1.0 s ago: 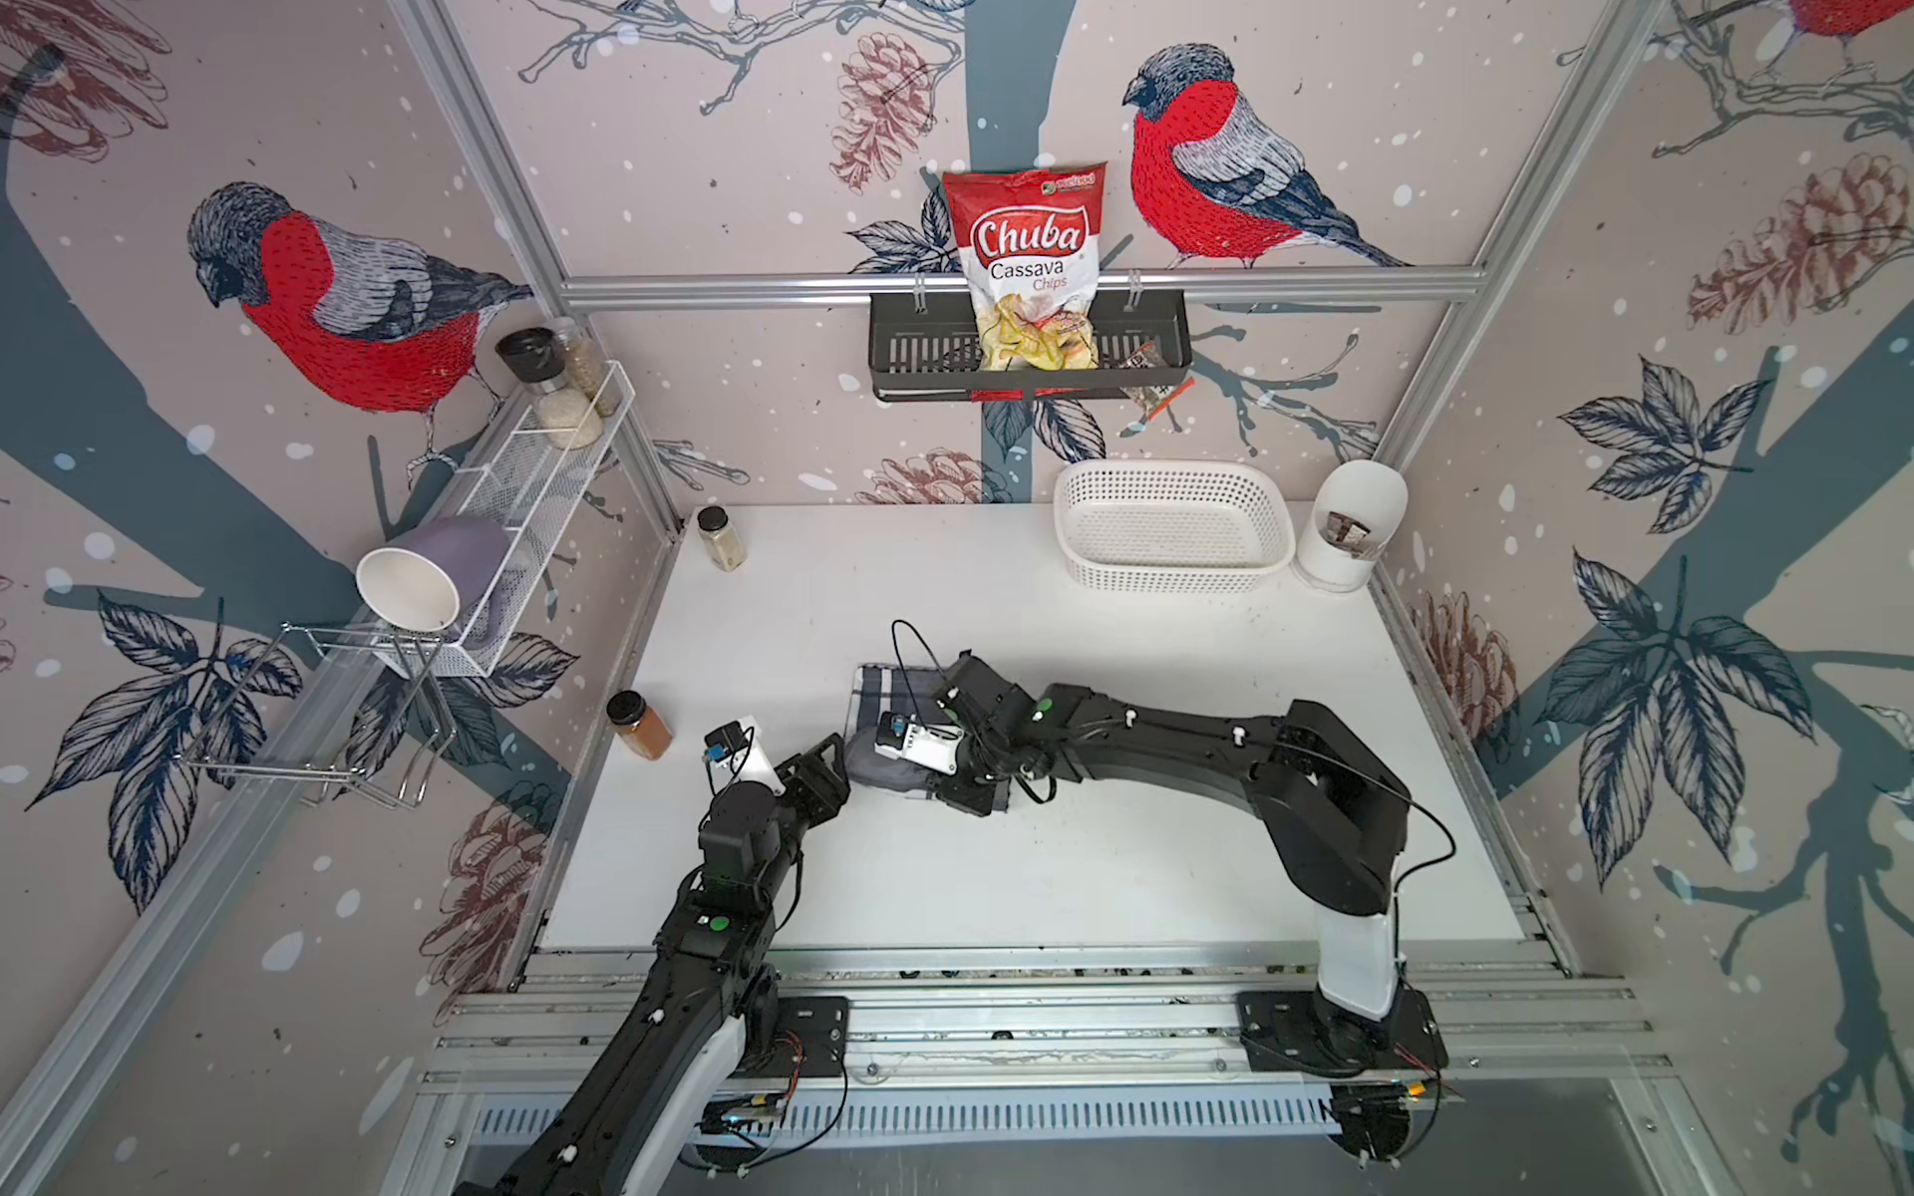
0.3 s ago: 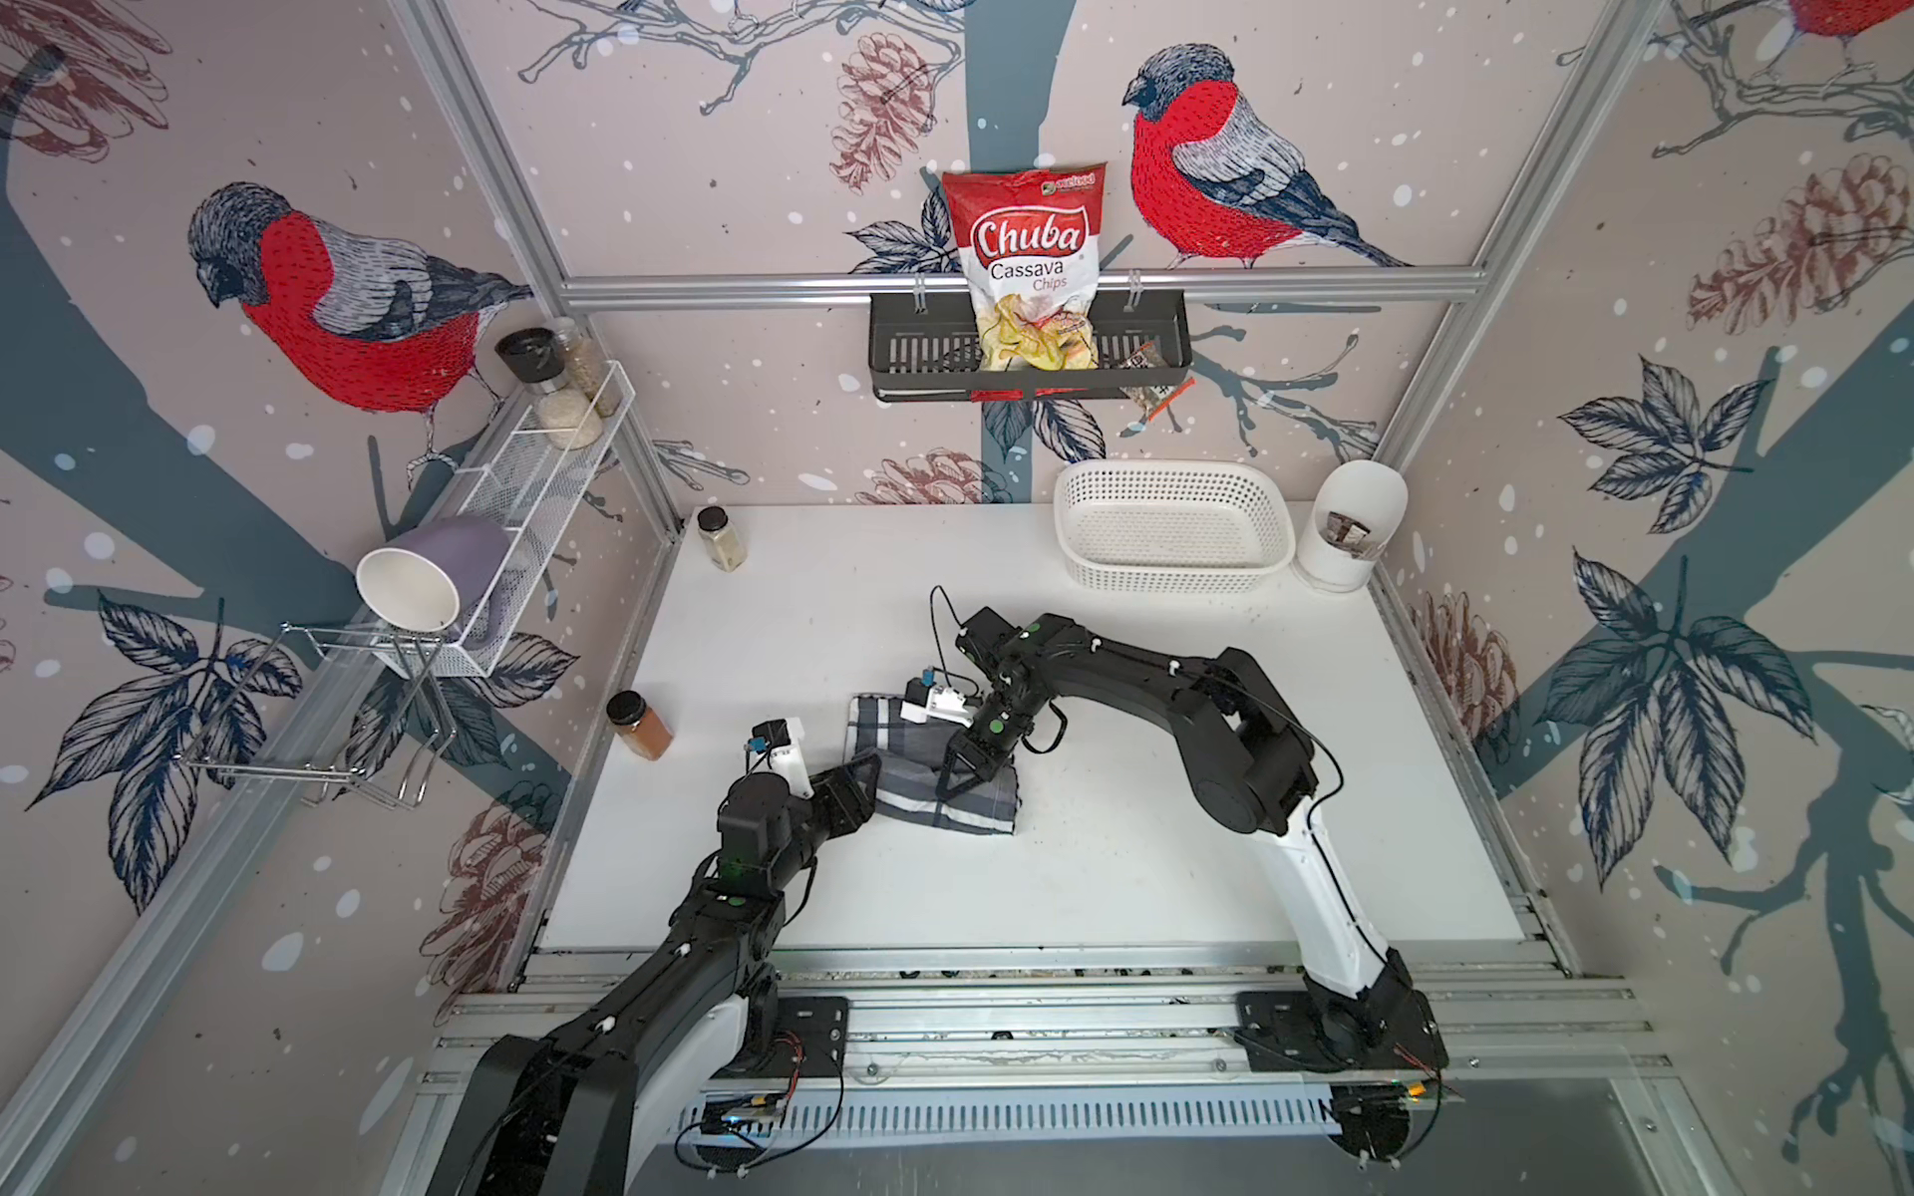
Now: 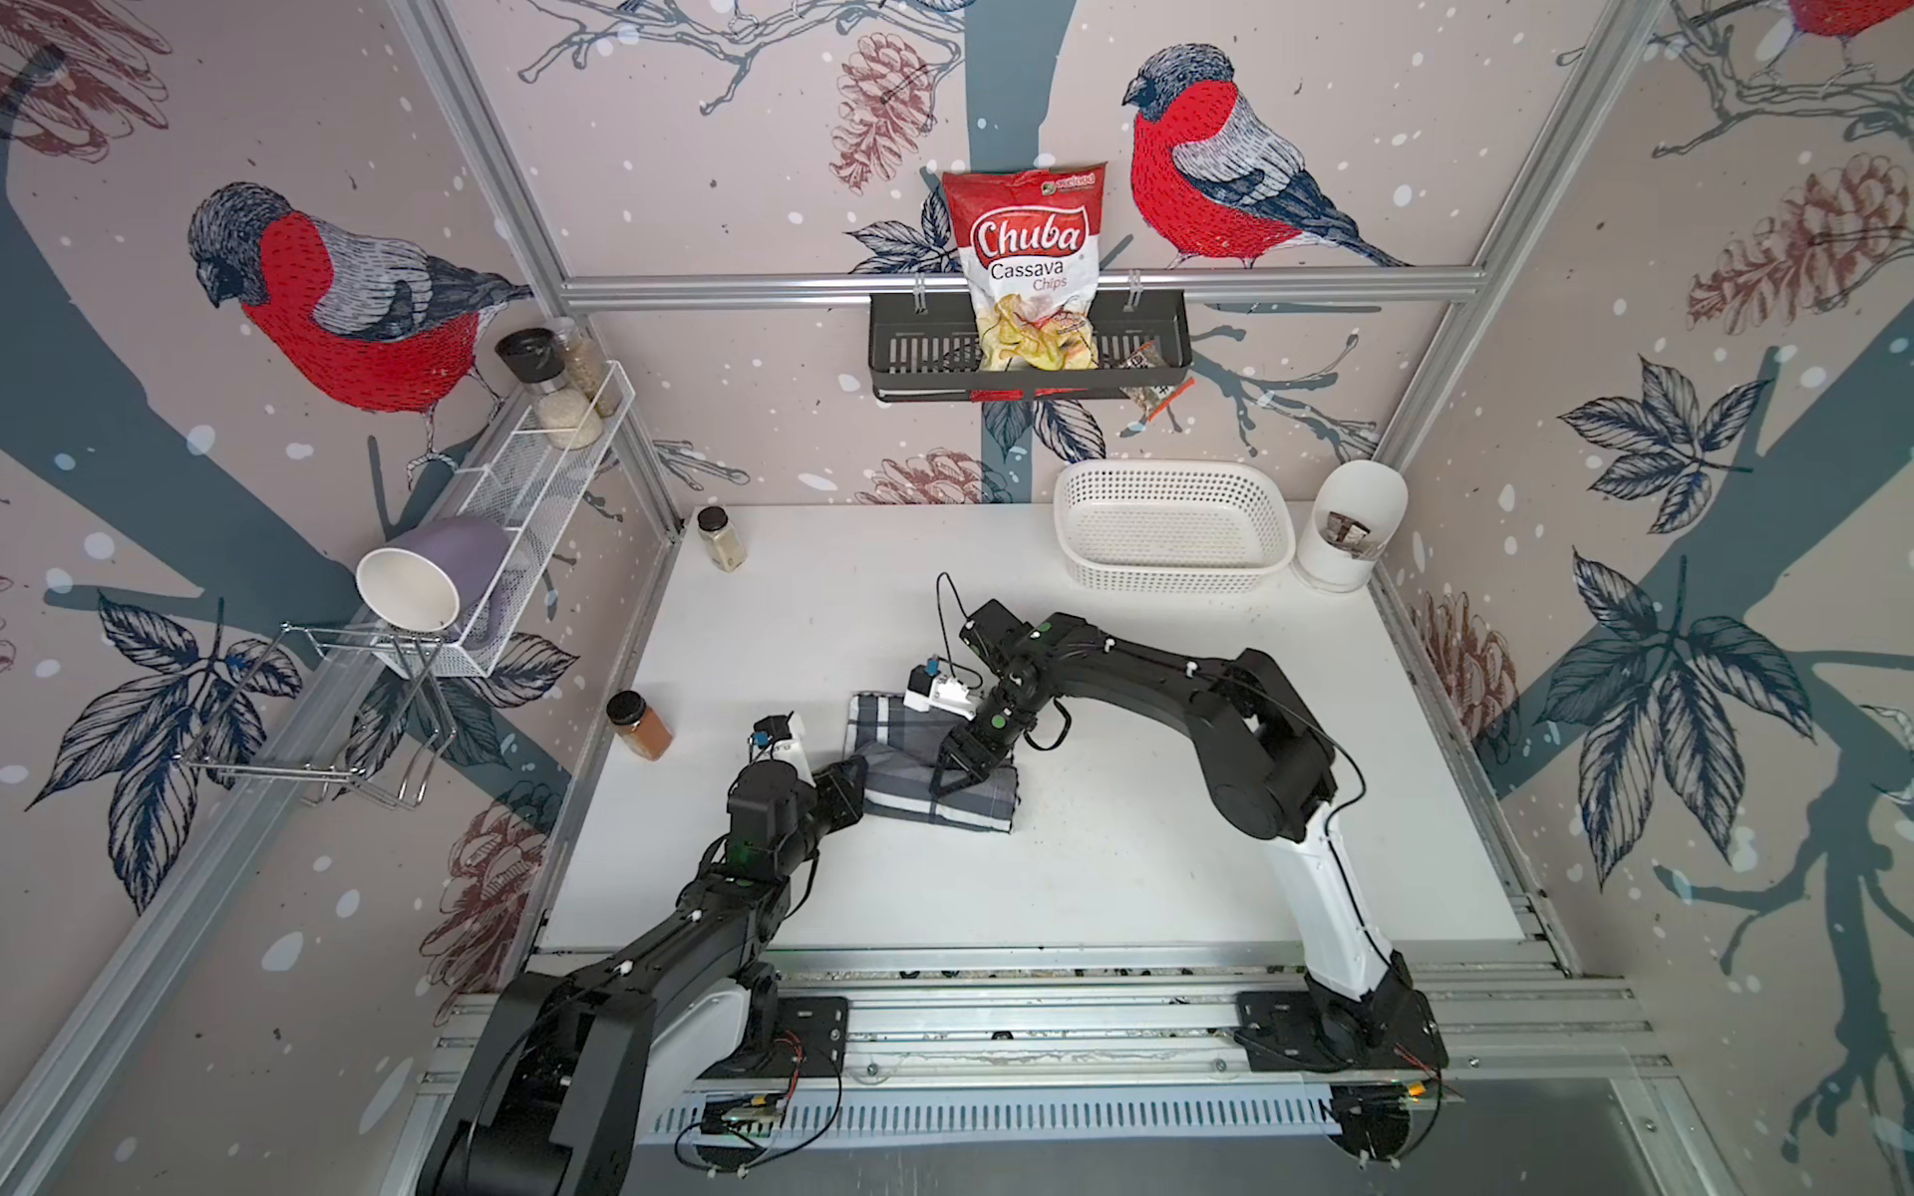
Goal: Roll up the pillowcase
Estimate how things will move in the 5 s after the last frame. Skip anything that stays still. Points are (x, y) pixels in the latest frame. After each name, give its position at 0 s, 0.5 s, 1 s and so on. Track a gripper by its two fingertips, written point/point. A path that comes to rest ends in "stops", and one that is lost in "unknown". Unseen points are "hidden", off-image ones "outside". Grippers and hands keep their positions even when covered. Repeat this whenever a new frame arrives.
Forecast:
robot's left gripper: (849, 768)/(864, 761) (846, 767)/(861, 760) (817, 764)/(864, 740) (808, 767)/(859, 743) (845, 771)/(851, 768) (845, 768)/(851, 765) (826, 766)/(850, 753) (802, 756)/(835, 733) (833, 762)/(870, 739) stops
robot's right gripper: (933, 795)/(949, 774) (939, 863)/(944, 785) (929, 796)/(929, 794) (927, 803)/(928, 798) (931, 808)/(943, 790) (949, 898)/(951, 813) (927, 818)/(928, 815) (942, 788)/(944, 784) (937, 767)/(940, 767) (931, 779)/(952, 762) (893, 825)/(921, 751)

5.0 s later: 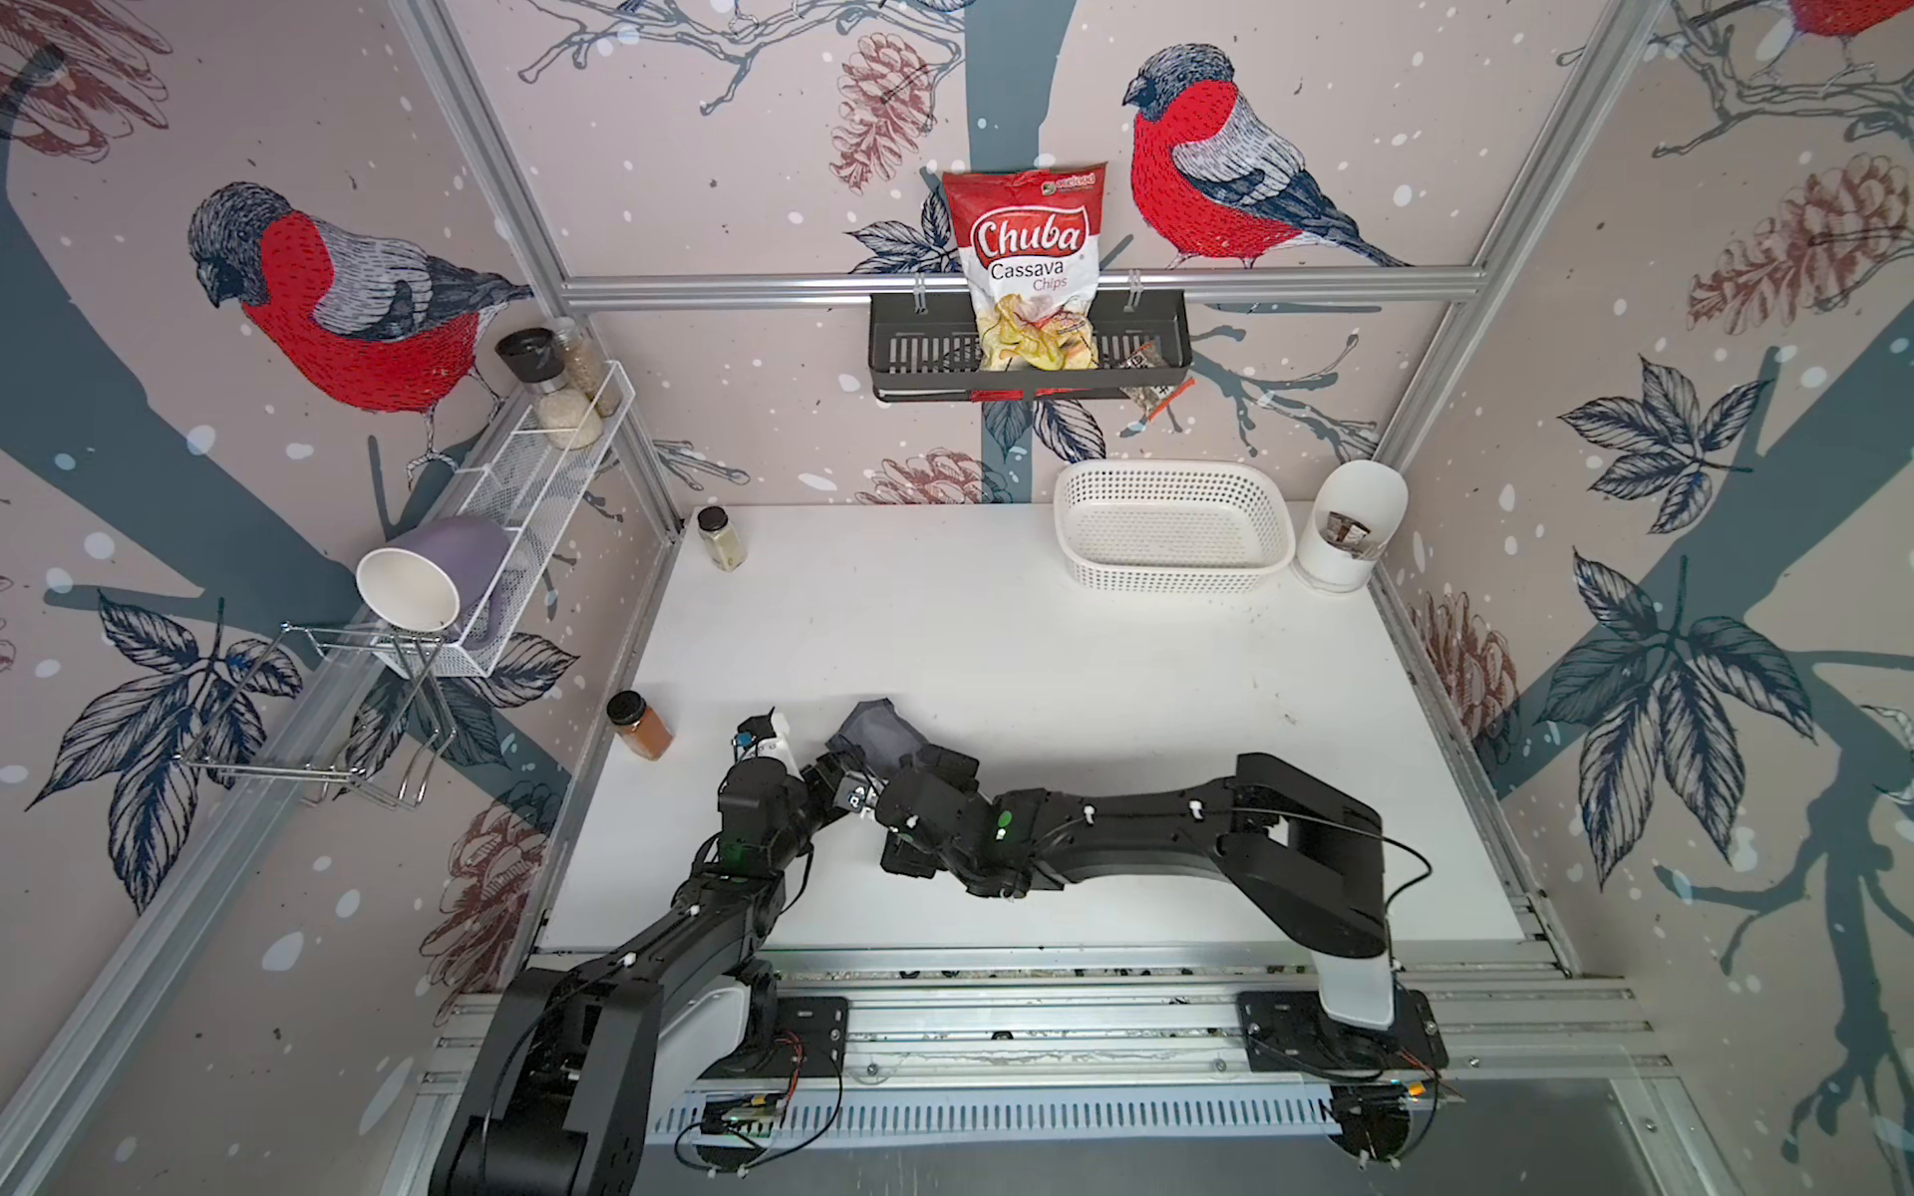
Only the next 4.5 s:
grey plaid pillowcase: (912, 768) (979, 740) (1095, 653) (1177, 564) (1182, 538) stops
robot's left gripper: (834, 768)/(862, 751) (811, 765)/(843, 743) (781, 767)/(815, 742) (774, 766)/(808, 741) (768, 757)/(801, 733) (757, 762)/(801, 731) (714, 727)/(779, 694) (707, 708)/(776, 685) (713, 680)/(784, 659) (714, 684)/(785, 664)
robot's right gripper: (894, 829)/(921, 755) (943, 766)/(962, 737) (1113, 643)/(1116, 638) (1184, 551)/(1185, 546) (1176, 531)/(1181, 499) (1180, 515)/(1198, 454) (1216, 564)/(1294, 531) (1302, 685)/(1379, 709) (1269, 661)/(1342, 675) (1268, 661)/(1341, 675)

